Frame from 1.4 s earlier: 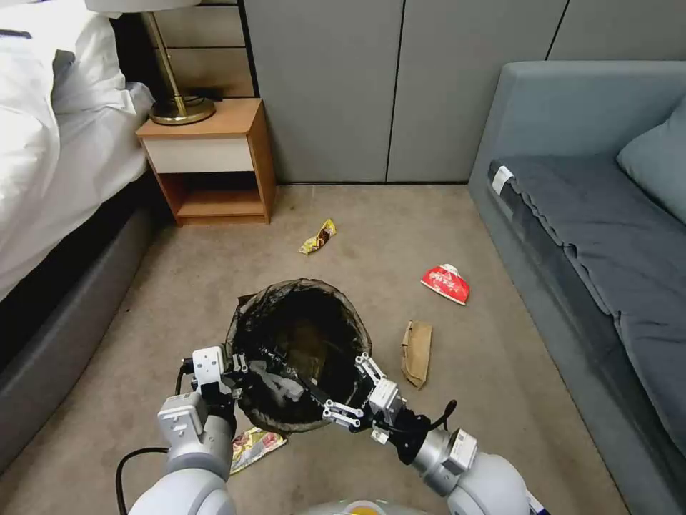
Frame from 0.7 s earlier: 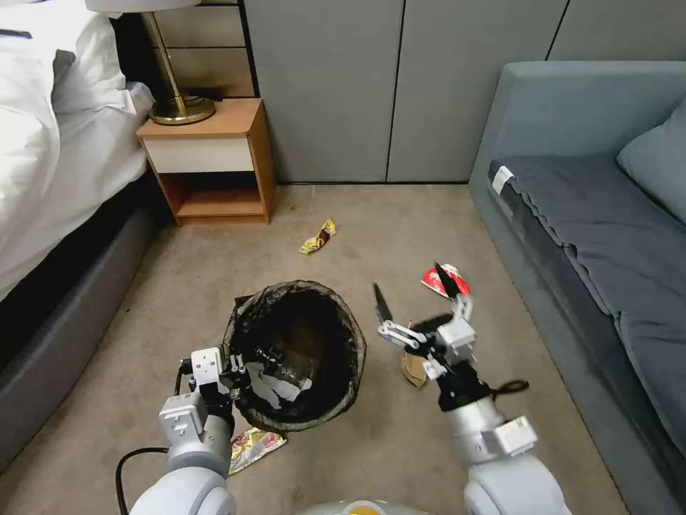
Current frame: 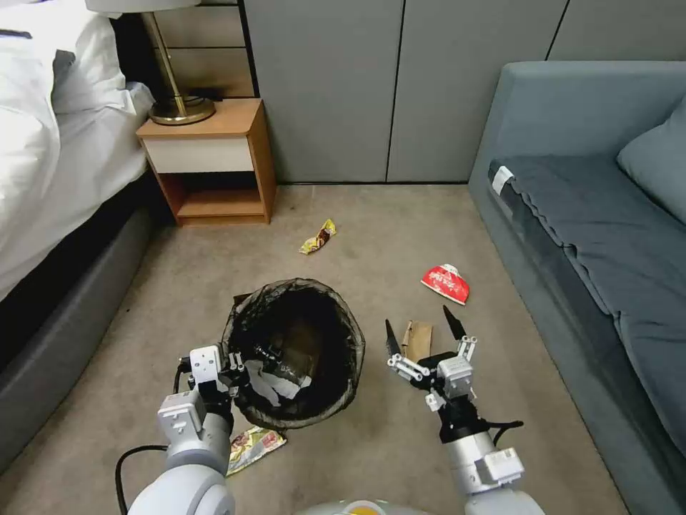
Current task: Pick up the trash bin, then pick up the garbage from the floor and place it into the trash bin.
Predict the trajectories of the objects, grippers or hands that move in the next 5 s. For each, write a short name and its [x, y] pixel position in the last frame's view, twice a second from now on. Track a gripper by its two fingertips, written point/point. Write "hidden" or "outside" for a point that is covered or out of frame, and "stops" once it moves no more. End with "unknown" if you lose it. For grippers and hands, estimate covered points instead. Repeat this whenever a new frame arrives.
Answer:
crumpled brown paper bag: [417, 353] [417, 353] [417, 353] [417, 353] [417, 351] [415, 332] [412, 312] [402, 300] [364, 317] [327, 334] [299, 358]
robot's right gripper: [445, 307]/[390, 320] [461, 309]/[417, 311] [439, 322]/[403, 325] [432, 336]/[399, 339] [432, 344]/[410, 346] [421, 342]/[418, 342] [420, 337]/[420, 338] [396, 256]/[396, 256] [331, 269]/[331, 269] [321, 332]/[321, 332] [320, 353]/[311, 365]

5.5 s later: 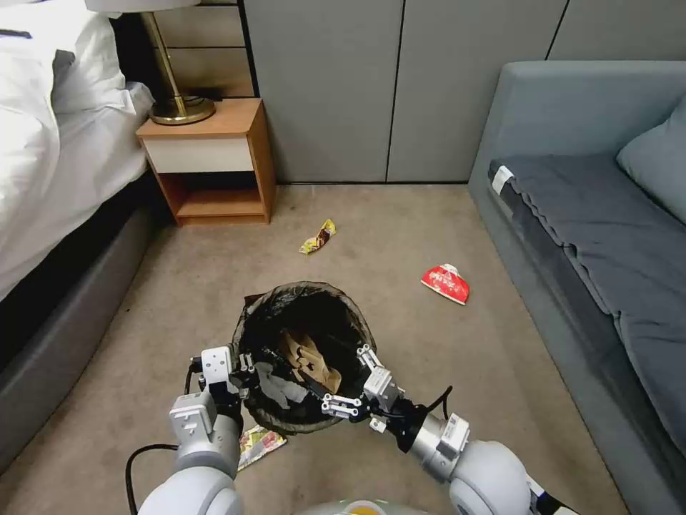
flattened red paper cup: [446, 284] [446, 284] [446, 284] [446, 284] [448, 295] [460, 340] [464, 352] stops
robot's right gripper: [330, 338]/[302, 374] [413, 250]/[353, 279] [474, 298]/[416, 308] [495, 296]/[437, 302] [505, 286]/[446, 290] [508, 279]/[448, 284] [509, 269]/[447, 276] [520, 224]/[456, 232] [513, 214]/[451, 222] [508, 233]/[453, 237] [483, 246]/[436, 255]

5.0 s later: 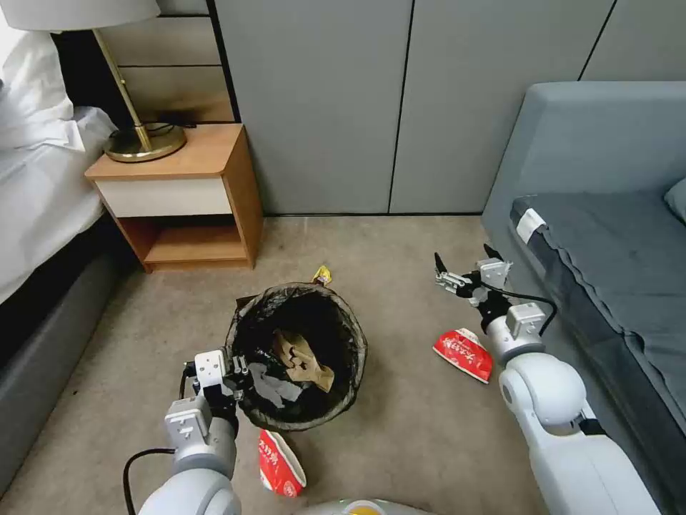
flattened red paper cup: [464, 354] [464, 354] [464, 354] [464, 354] [464, 354] [463, 353] [456, 351] [457, 344] [404, 336] [352, 328] [299, 320]
robot's right gripper: [483, 246]/[436, 255] [468, 239]/[427, 254] [451, 268]/[420, 287] [465, 316]/[439, 337] [489, 338]/[461, 357] [484, 338]/[460, 349] [467, 340]/[461, 343] [465, 336]/[465, 336] [437, 248]/[436, 248] [358, 249]/[358, 249] [321, 315]/[321, 315]

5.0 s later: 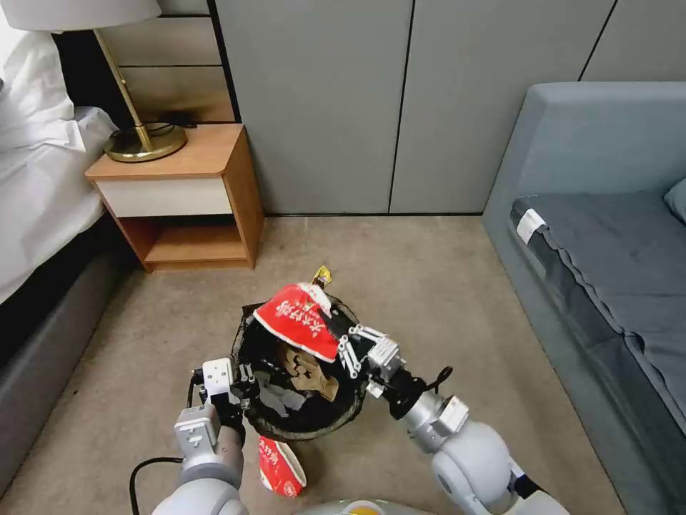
flattened red paper cup: [299, 320] [299, 353] [299, 387] [297, 395] [294, 397] [294, 395] [295, 392] stops
flattened red paper cup: [280, 462] [280, 462] [280, 462] [280, 462] [280, 462] [288, 460] [298, 456] [327, 448] [367, 445] [393, 448] [399, 448]
crumpled white tissue: [278, 395] [276, 394] [274, 393] [272, 393] [269, 394] [268, 393] [267, 390] stops
robot's right gripper: [321, 315]/[321, 315] [314, 338]/[311, 342] [331, 326]/[305, 352] [366, 265]/[315, 302] [468, 273]/[411, 283] [470, 274]/[413, 284] [470, 271]/[414, 281] [470, 269]/[414, 279] [471, 267]/[413, 278] [472, 263]/[415, 273] [478, 255]/[421, 263]

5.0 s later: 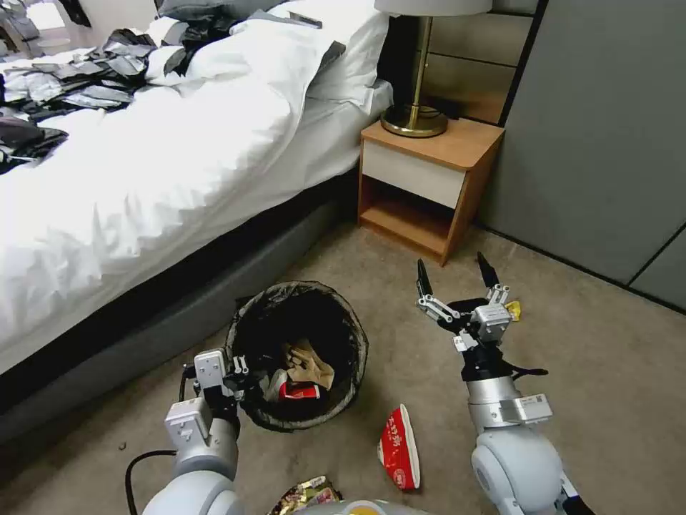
flattened red paper cup: [399, 448] [398, 426] [391, 374] stops
robot's right gripper: [478, 255]/[421, 263] [475, 257]/[418, 264] [473, 256]/[417, 264] [480, 248]/[422, 256] [469, 215]/[411, 224] [445, 224]/[394, 232] [432, 266]/[388, 276] [427, 301]/[388, 311] [409, 328]/[374, 337] [410, 344]/[377, 355] [421, 356]/[388, 365]

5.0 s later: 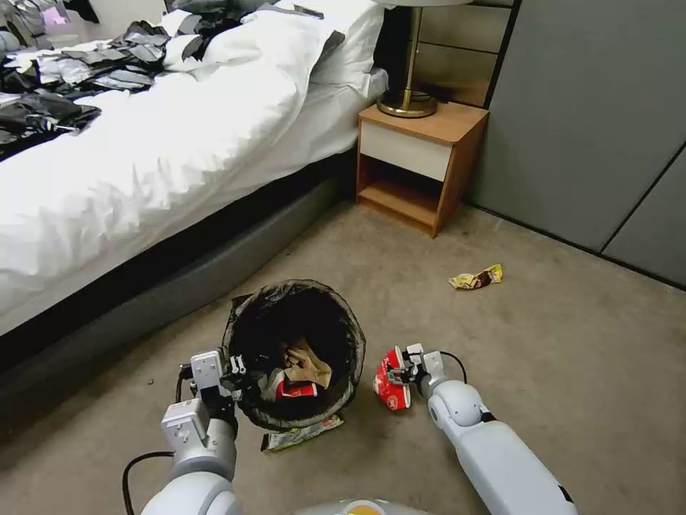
flattened red paper cup: [392, 380] [393, 382] [392, 380] [392, 377] [379, 288] [340, 259] [325, 324] [309, 355] [296, 370] [289, 372] [287, 372]
robot's right gripper: [421, 356]/[388, 365] [407, 368]/[387, 374] [399, 368]/[396, 369] [398, 358]/[398, 358] [392, 269]/[392, 269] [359, 230]/[359, 231] [335, 297]/[335, 297] [321, 333]/[318, 335] [330, 327]/[304, 349] [356, 274]/[307, 307] [455, 260]/[397, 273]

